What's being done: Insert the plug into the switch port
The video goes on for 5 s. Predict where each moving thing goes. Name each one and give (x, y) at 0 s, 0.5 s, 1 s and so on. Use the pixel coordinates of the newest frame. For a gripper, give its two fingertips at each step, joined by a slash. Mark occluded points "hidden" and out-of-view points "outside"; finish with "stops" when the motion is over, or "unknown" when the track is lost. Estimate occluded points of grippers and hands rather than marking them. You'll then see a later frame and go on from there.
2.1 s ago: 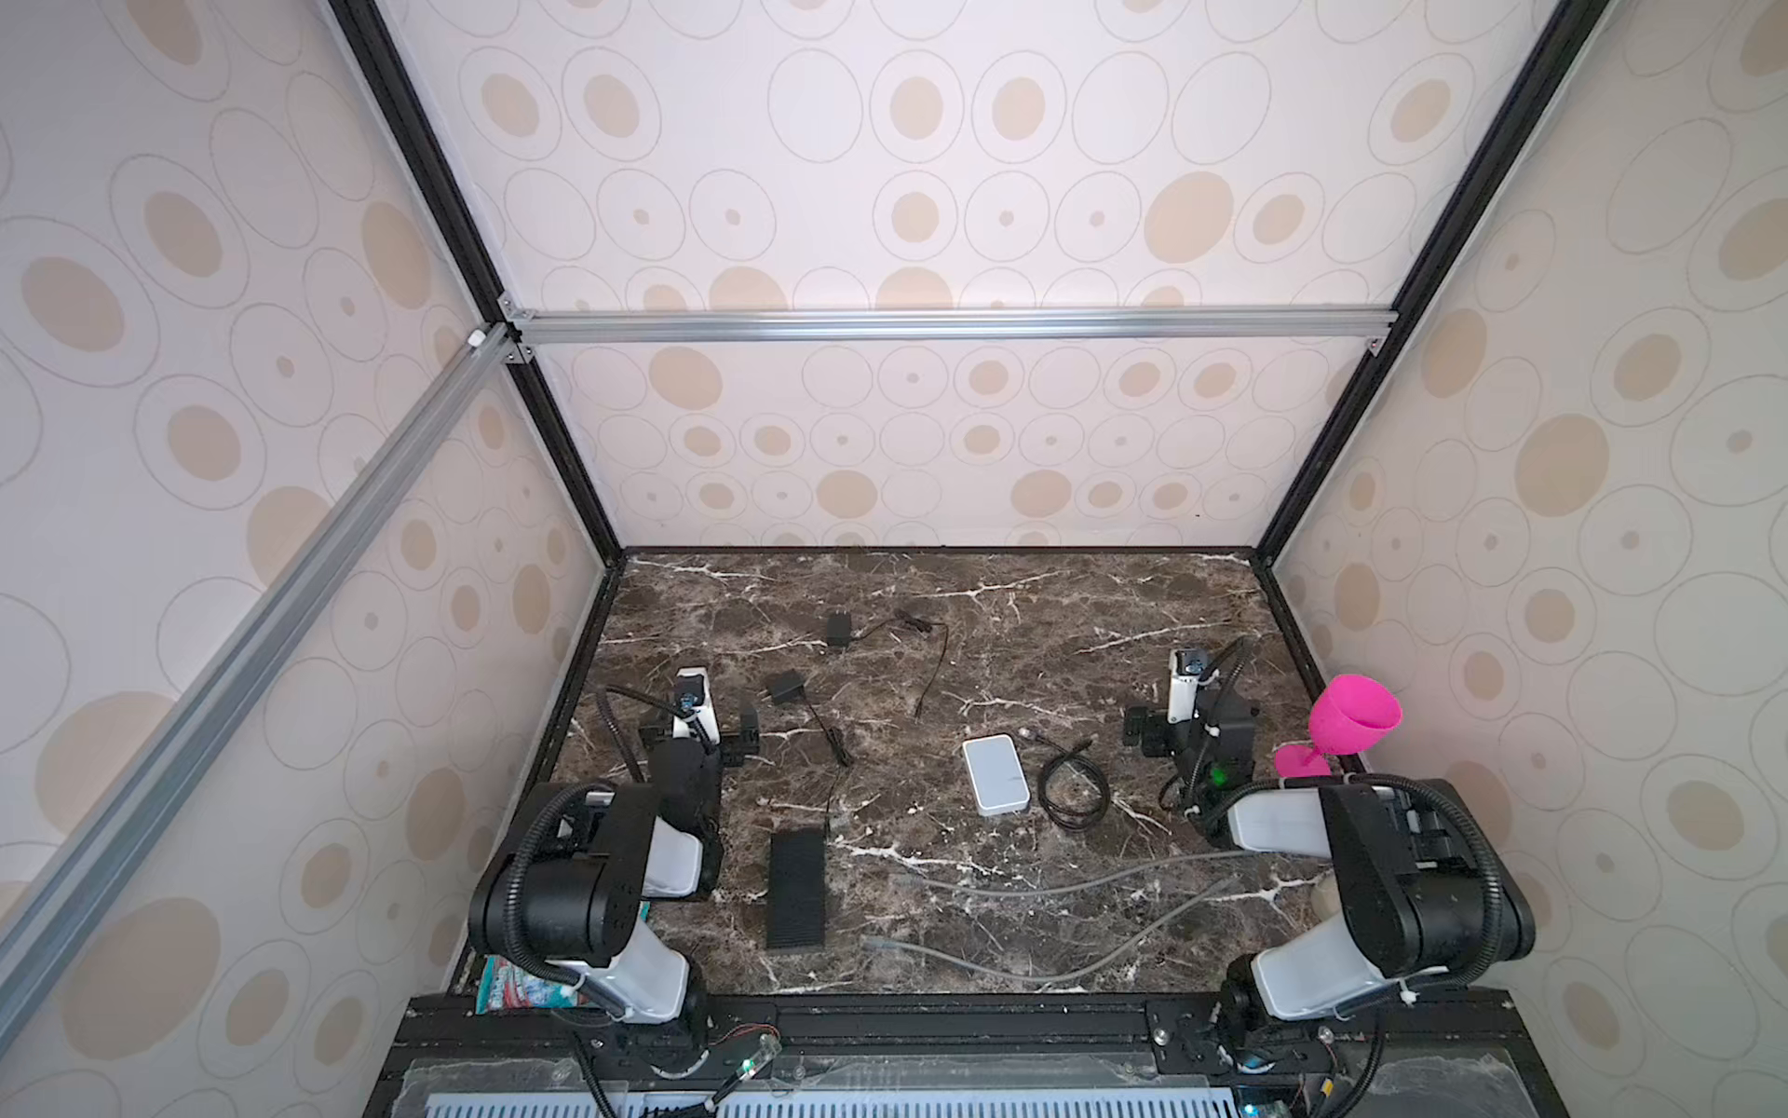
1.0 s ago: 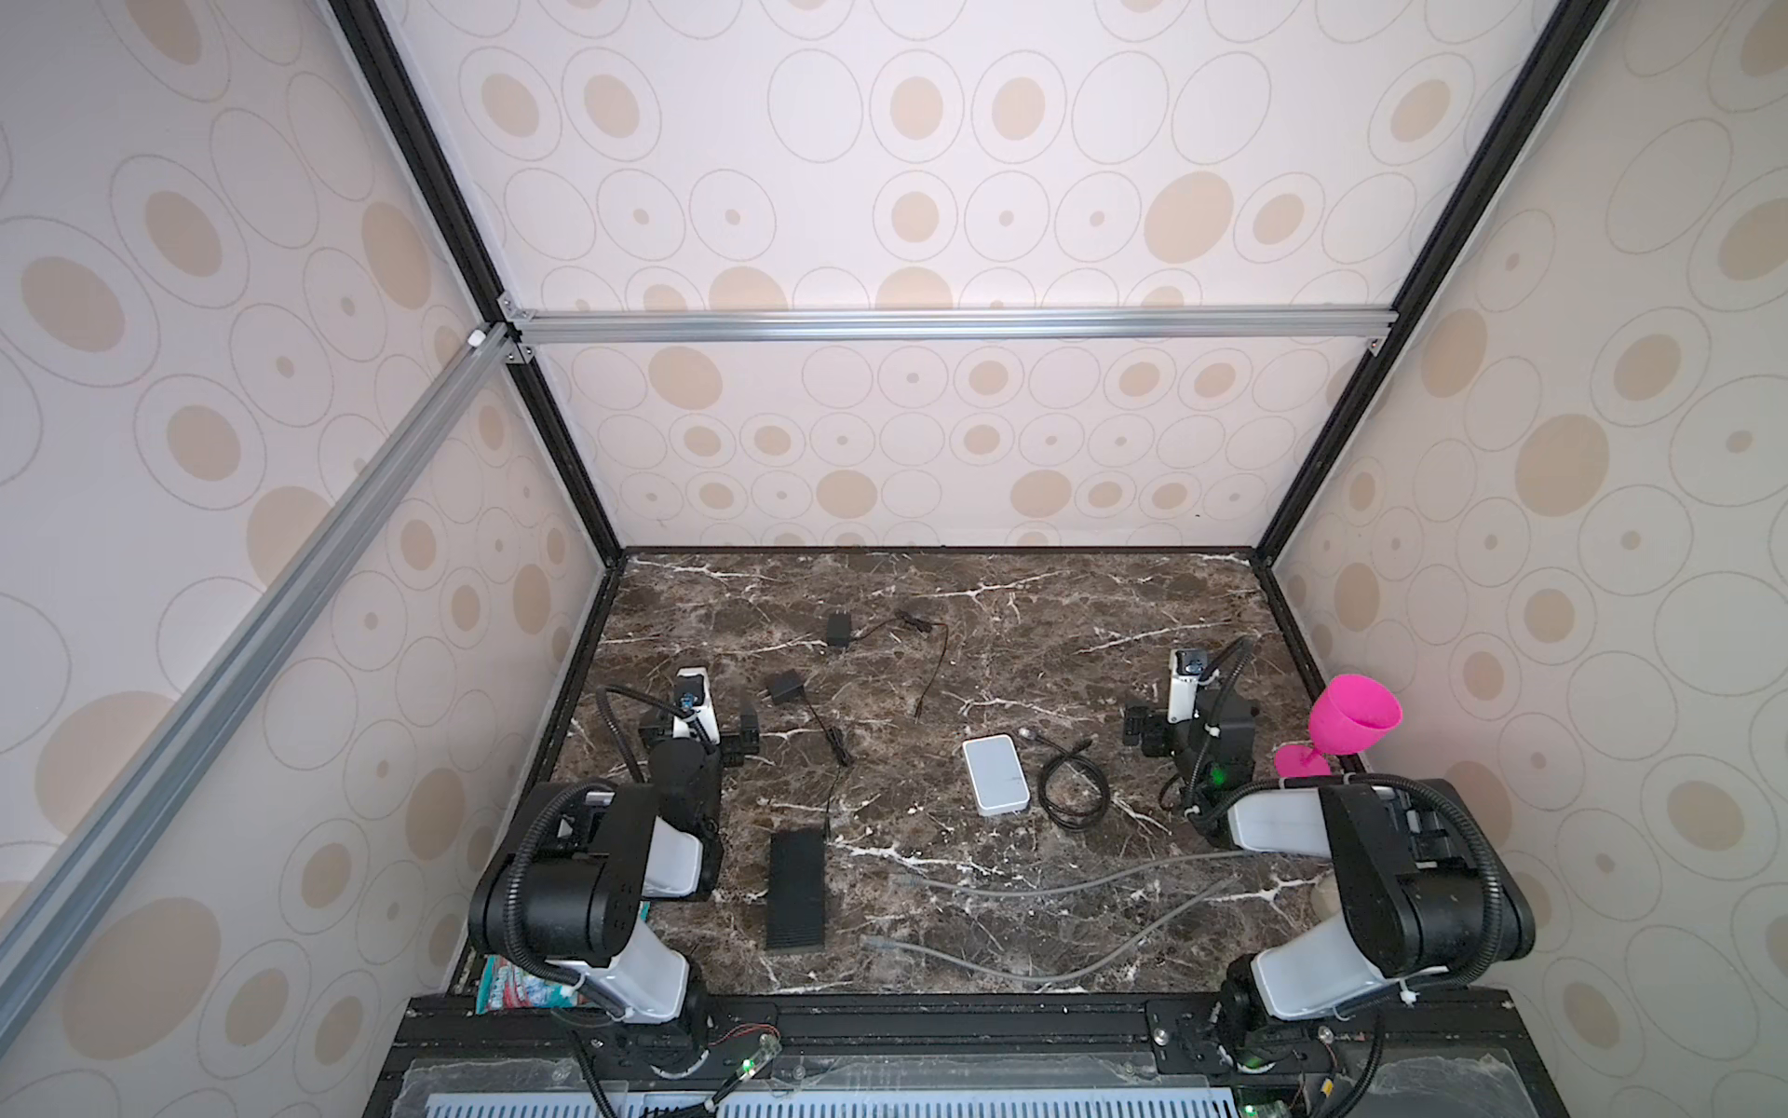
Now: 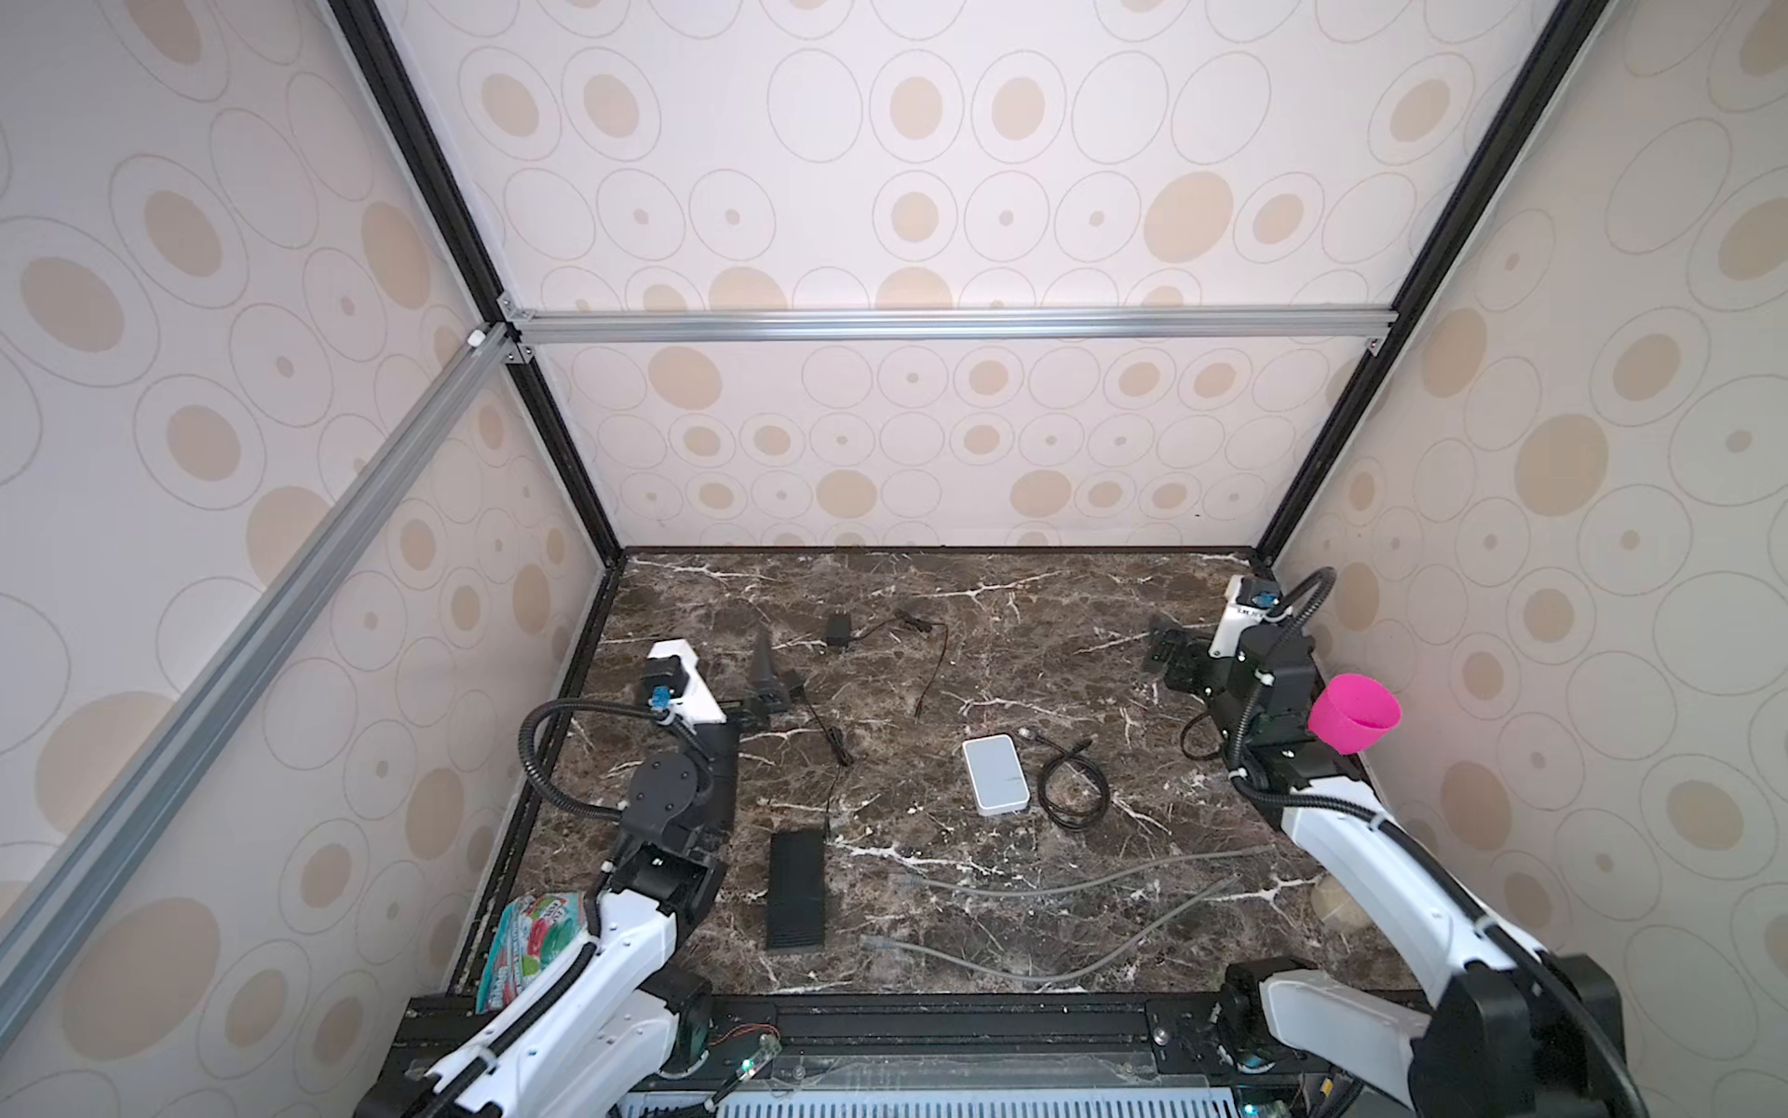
black power adapter with cord and plug: (810, 729) (810, 729) (810, 729) (810, 729) (810, 729) (810, 729) (810, 729) (865, 753) (876, 768) (885, 780) (897, 782)
left gripper: (687, 632)/(765, 629) (792, 718)/(854, 729) (804, 741)/(860, 750) (798, 754)/(847, 759) (810, 780)/(849, 785) (824, 794)/(844, 797) (835, 791)/(844, 794) (906, 791)/(915, 796) (915, 806)/(922, 812) stops
right gripper: (1154, 618)/(1207, 615) (1002, 790)/(1035, 771) (944, 857)/(967, 835) (947, 869)/(964, 846) (975, 869)/(986, 844) (978, 872)/(989, 847) (978, 872)/(989, 847) (952, 862)/(968, 839) (933, 843)/(947, 822) (918, 825)/(929, 806) (912, 811)/(921, 798)

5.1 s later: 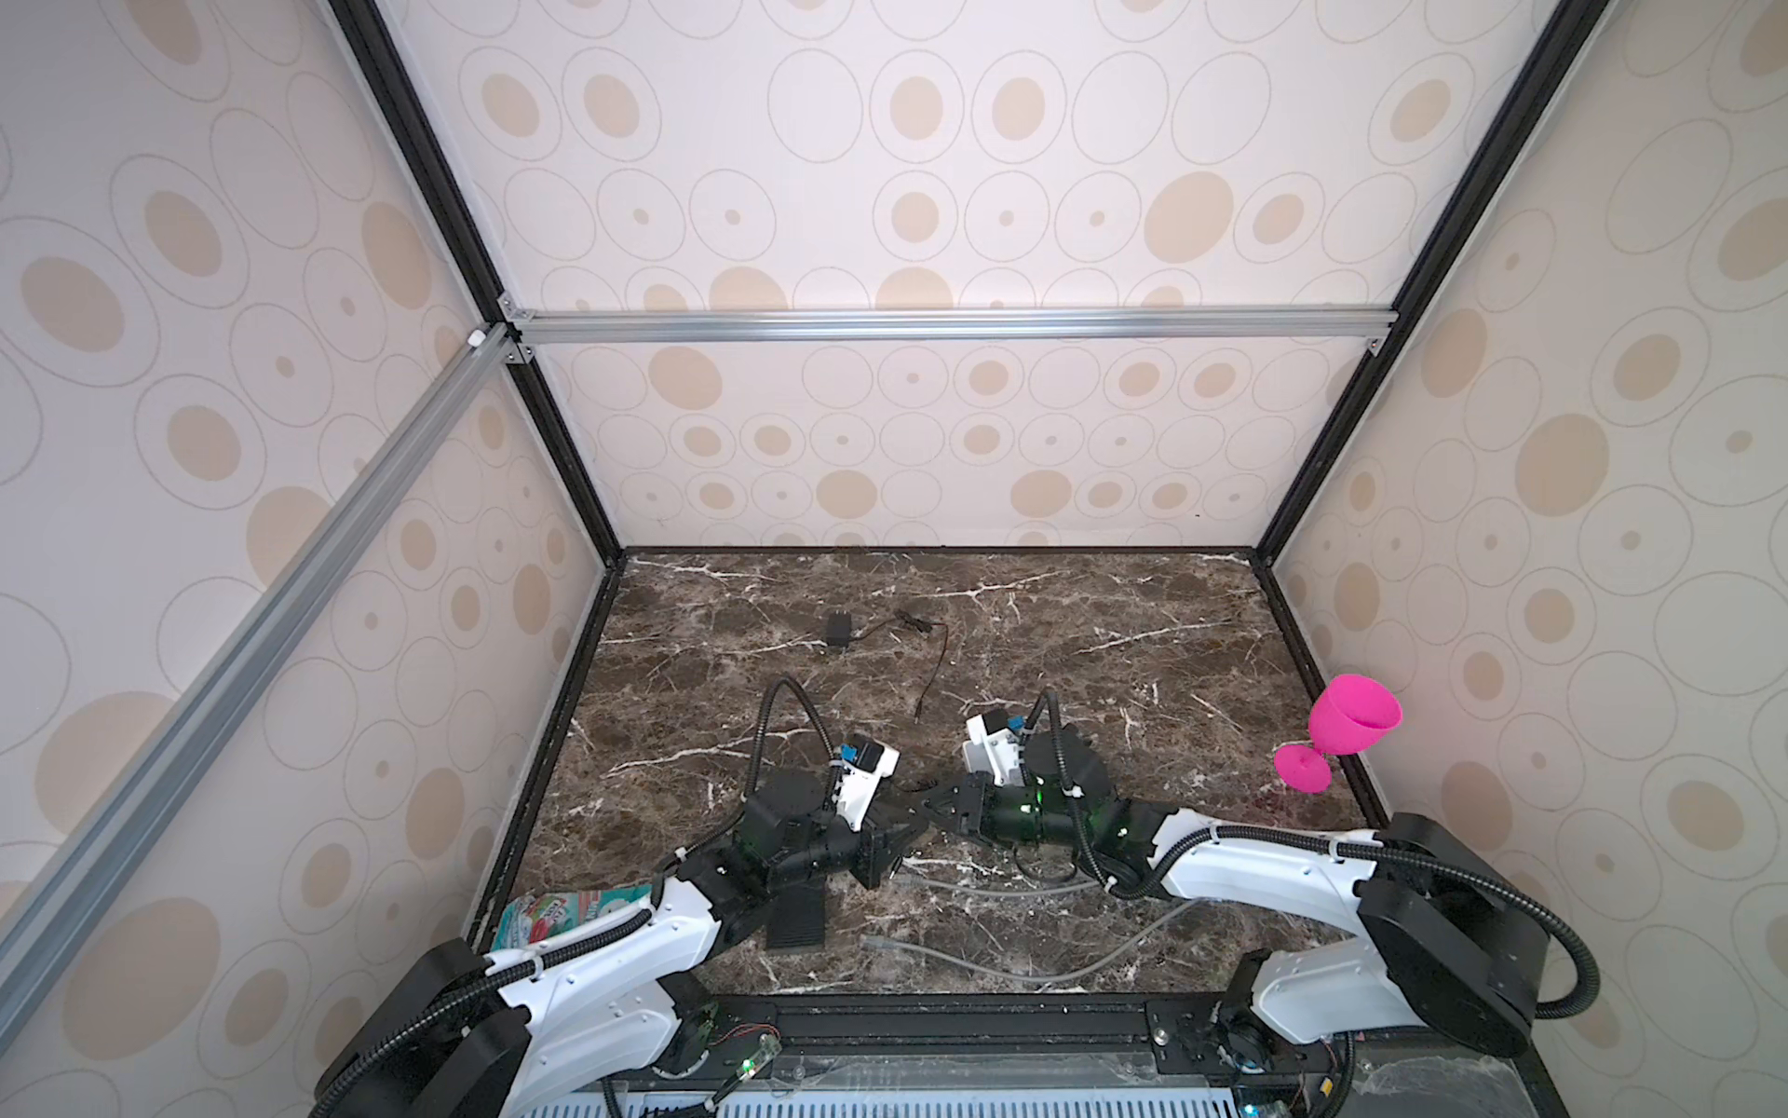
black power adapter with cord and plug: (900, 783) (908, 780) (916, 779) (921, 785) (922, 790) (922, 794) (922, 798) (924, 793) (935, 791) (943, 811) (944, 820)
left gripper: (925, 816)/(930, 822) (911, 802)/(928, 830) (909, 806)/(924, 848) (917, 822)/(931, 863) (917, 832)/(928, 865) (910, 836)/(920, 859) (903, 840)/(911, 852) (909, 835)/(915, 843) (940, 827)/(946, 835) (962, 851)/(968, 859) (961, 859)/(967, 868)
right gripper: (911, 808)/(919, 797) (916, 797)/(922, 788) (931, 784)/(936, 775) (931, 783)/(937, 773) (946, 791)/(954, 778) (972, 805)/(985, 788) (998, 819)/(1016, 798) (985, 865)/(1002, 843) (984, 876)/(997, 857) (974, 869)/(987, 852) (966, 867)/(977, 852)

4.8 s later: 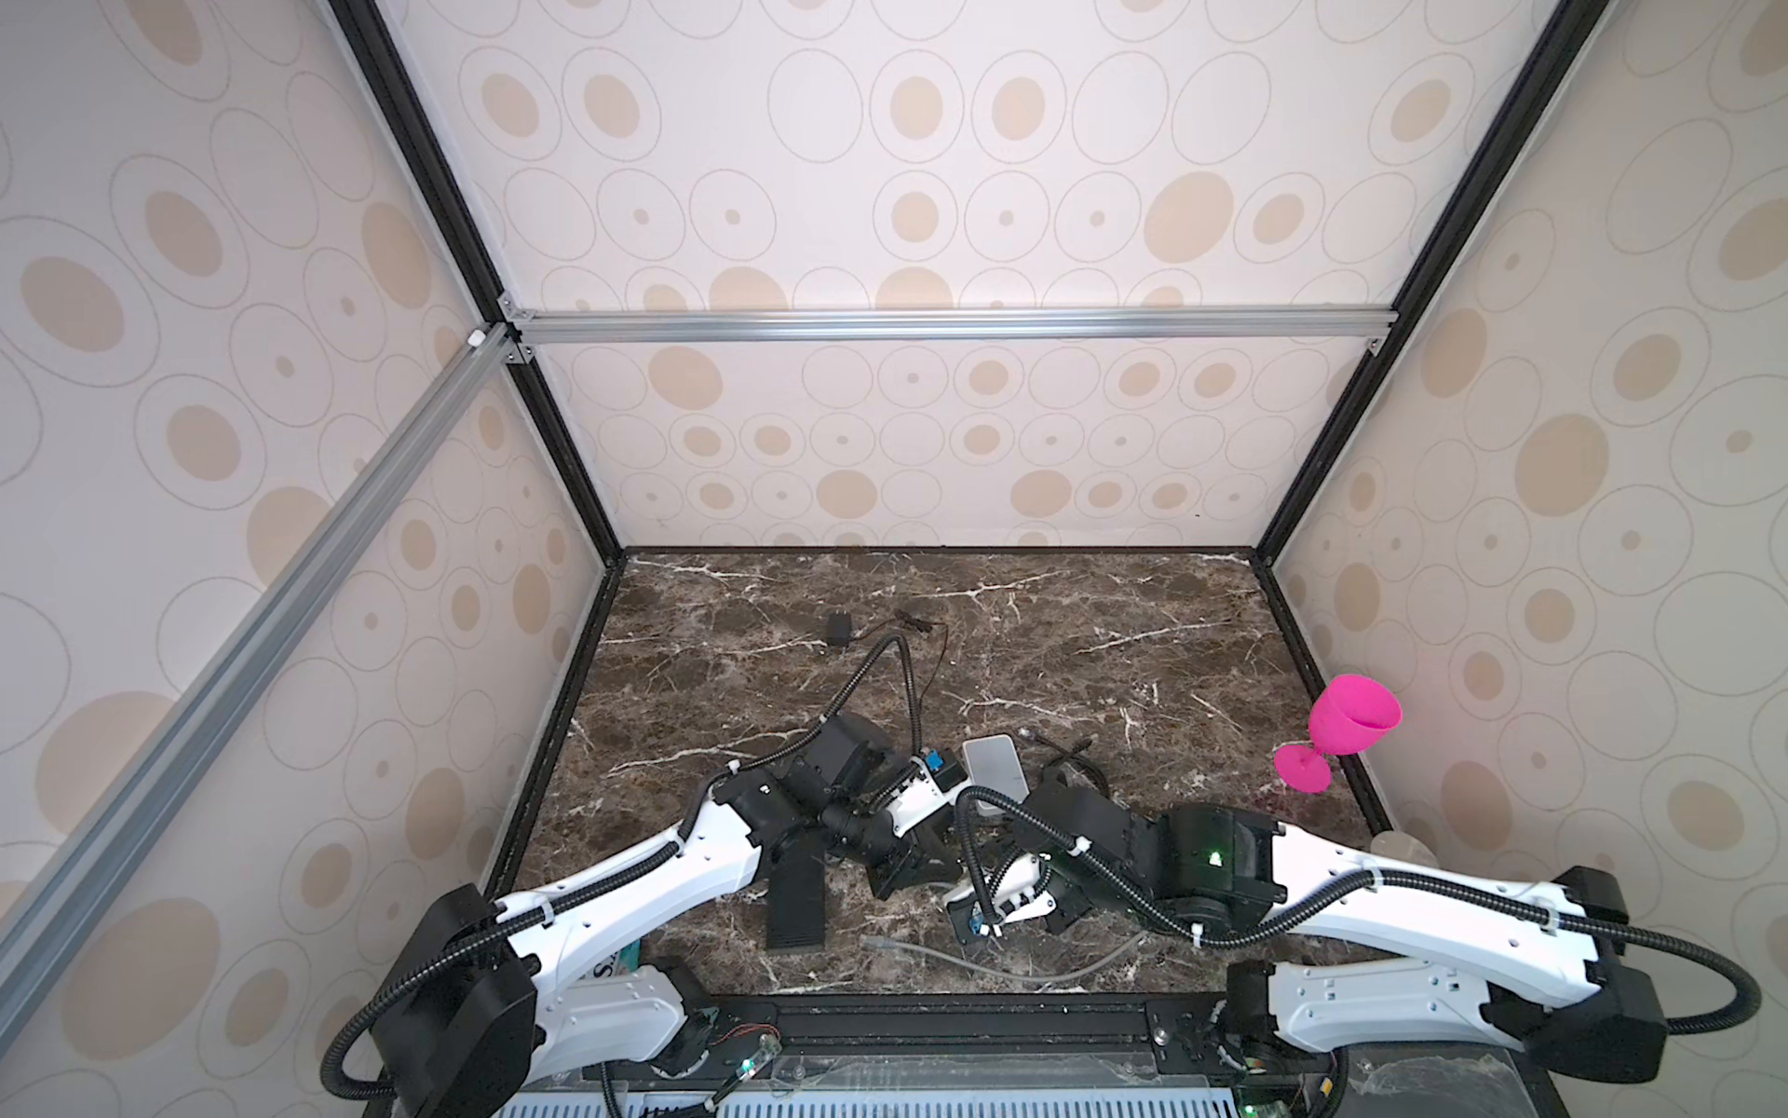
black network switch: (796, 886) (796, 886) (796, 886) (796, 886) (796, 886) (796, 886) (796, 888) (798, 884) (815, 849) (824, 829) (806, 864)
left gripper: (964, 858)/(969, 866) (958, 861)/(964, 869) (957, 859)/(962, 869) (952, 851)/(958, 865) (913, 805)/(925, 836) (819, 793)/(857, 804) (804, 831)/(850, 841) (793, 860)/(845, 870) (809, 832)/(854, 854) (823, 807)/(839, 852) (809, 839)/(809, 892)
right gripper: (969, 869)/(981, 852) (961, 864)/(972, 852) (958, 861)/(968, 852) (957, 857)/(965, 852) (971, 855)/(979, 850) (1015, 875)/(1023, 870) (1020, 878)/(1029, 872) (1025, 880)/(1034, 875) (1025, 880)/(1034, 875) (1012, 878)/(1021, 872) (1009, 880)/(1017, 875)

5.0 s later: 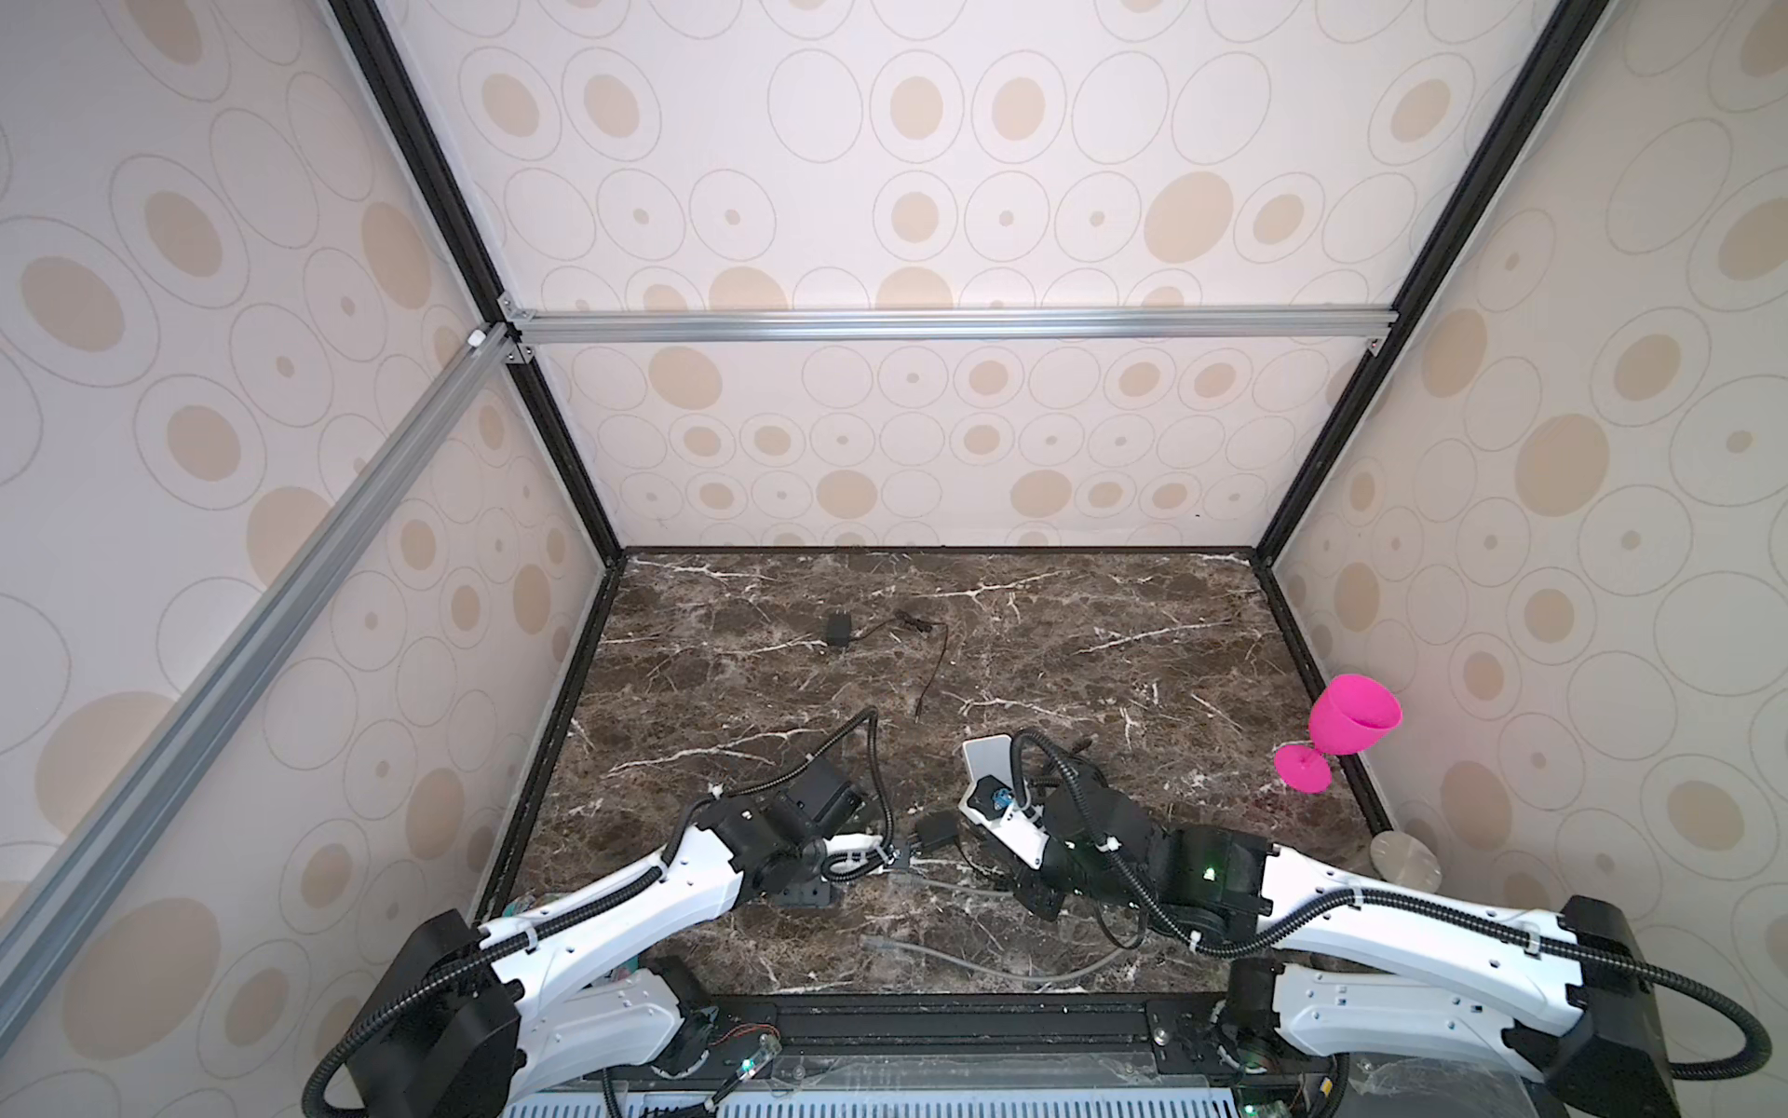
black power adapter with cord and plug: (961, 838) (961, 838) (961, 838) (954, 815) (895, 739) (868, 717) (895, 760) (908, 778) (908, 779) stops
left gripper: (807, 841)/(807, 894) (810, 841)/(806, 897) (812, 841)/(805, 899) (811, 762)/(848, 841) (812, 747)/(859, 812) (800, 778)/(831, 816) (784, 813)/(821, 830) (789, 830)/(825, 853) (793, 823)/(827, 848) (778, 795)/(811, 831) (778, 773)/(819, 789)
right gripper: (1009, 880)/(1017, 875) (1000, 878)/(1009, 873) (992, 876)/(1001, 870) (964, 791)/(972, 785) (892, 663)/(900, 657) (892, 682)/(900, 676) (941, 775)/(949, 769) (955, 808)/(963, 803) (960, 817)/(968, 812) (919, 852)/(927, 847) (899, 881)/(907, 875)

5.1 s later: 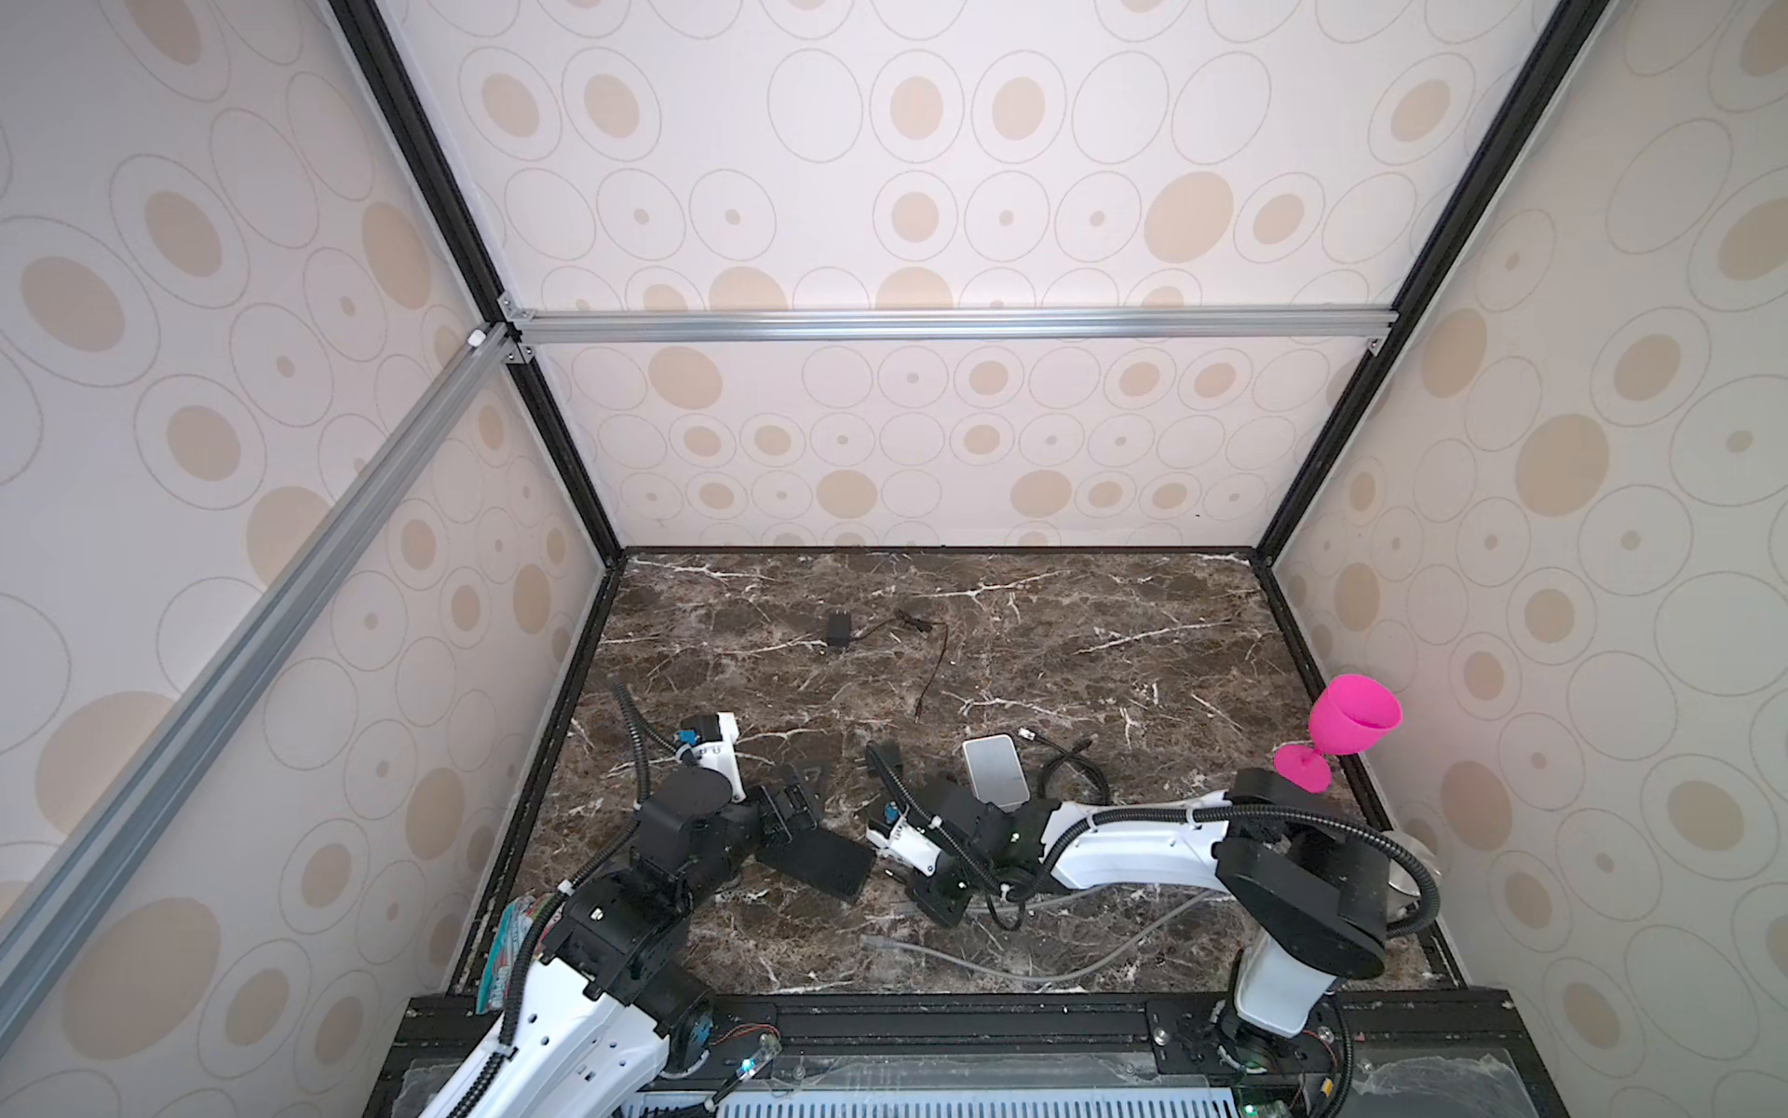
left gripper: (779, 769)/(821, 780) (783, 804)/(830, 808) (785, 809)/(828, 821) (788, 812)/(829, 831) (791, 813)/(829, 840) (790, 813)/(825, 846) (787, 813)/(817, 854) (785, 813)/(810, 864) stops

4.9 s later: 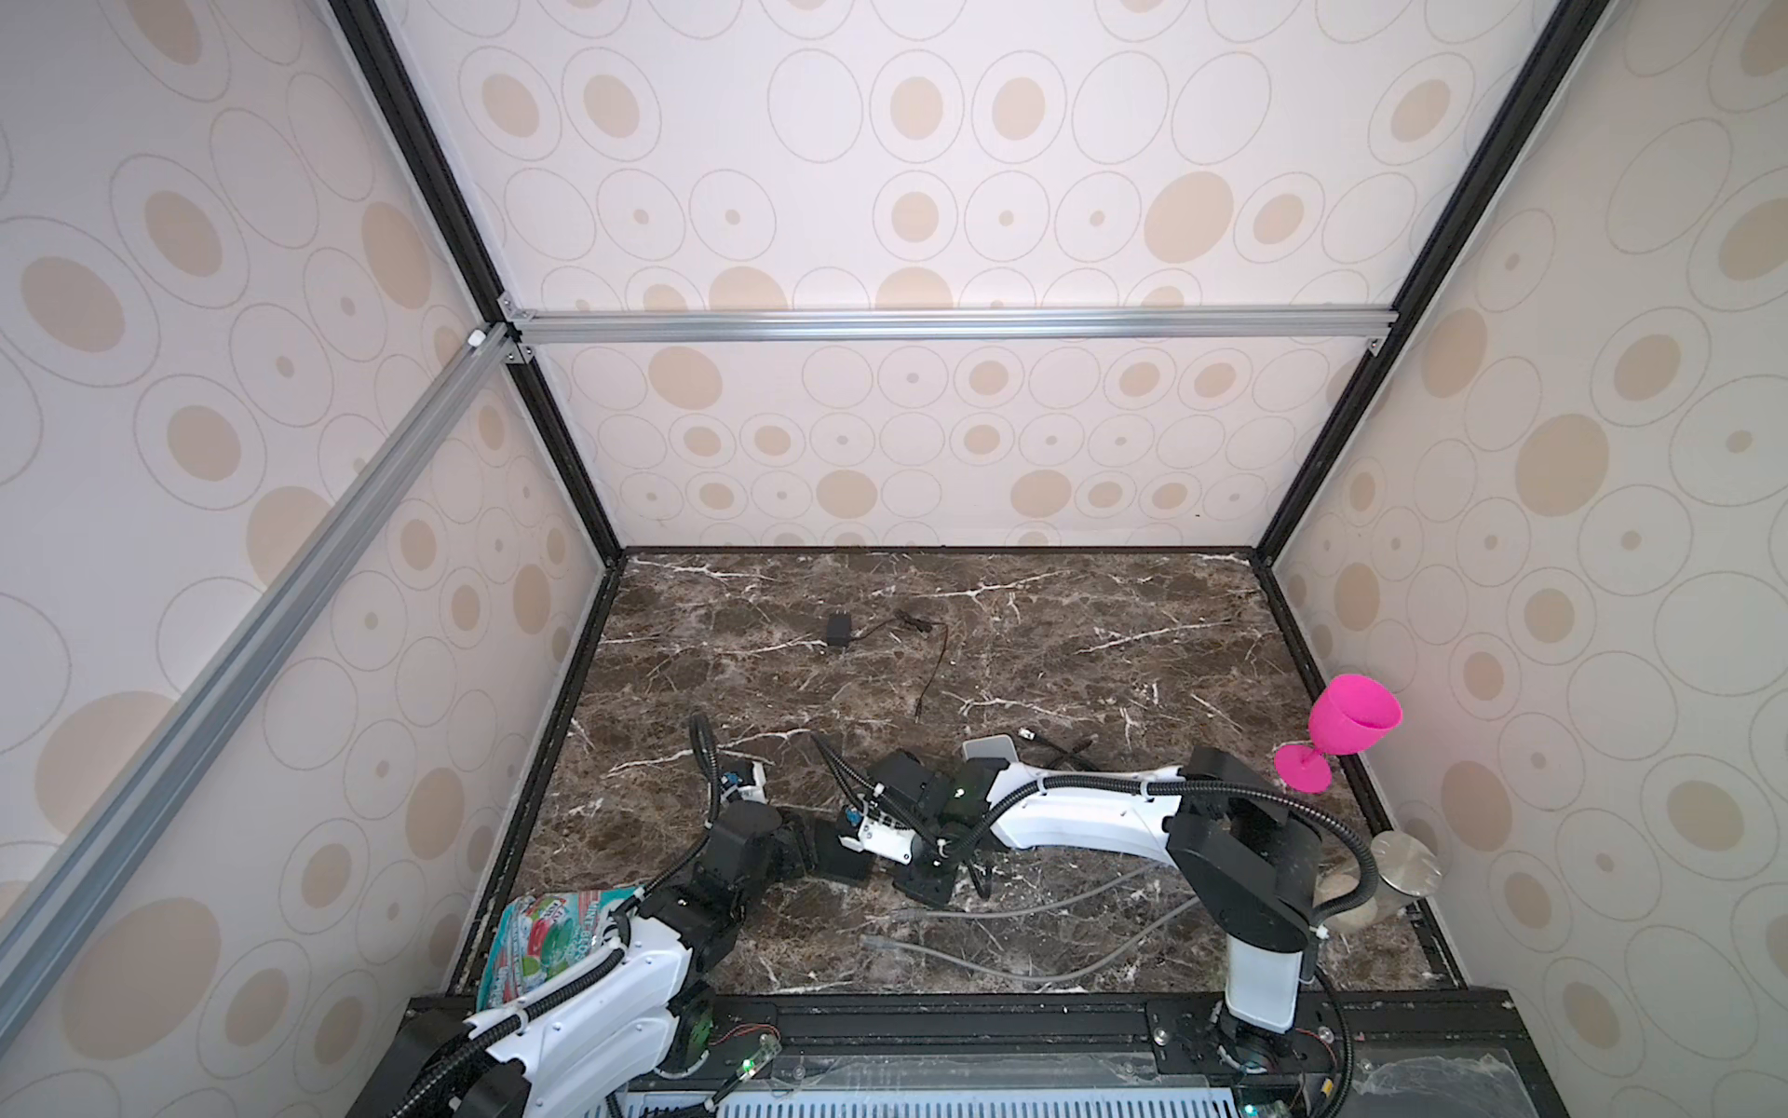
left gripper: (788, 813)/(805, 866) (788, 811)/(805, 864) (788, 811)/(805, 864) (789, 811)/(806, 864) (790, 811)/(807, 864) (792, 810)/(809, 863) (797, 807)/(815, 860) (802, 805)/(823, 855) (804, 804)/(828, 850) (802, 800)/(832, 838) (791, 779)/(832, 801)
right gripper: (886, 875)/(894, 869) (880, 872)/(888, 866) (880, 872)/(888, 866) (881, 870)/(889, 864) (882, 868)/(890, 862) (882, 867)/(891, 861) (882, 871)/(891, 865) (892, 879)/(901, 873) (900, 882)/(909, 876) (914, 876)/(927, 866) (916, 827)/(937, 814)

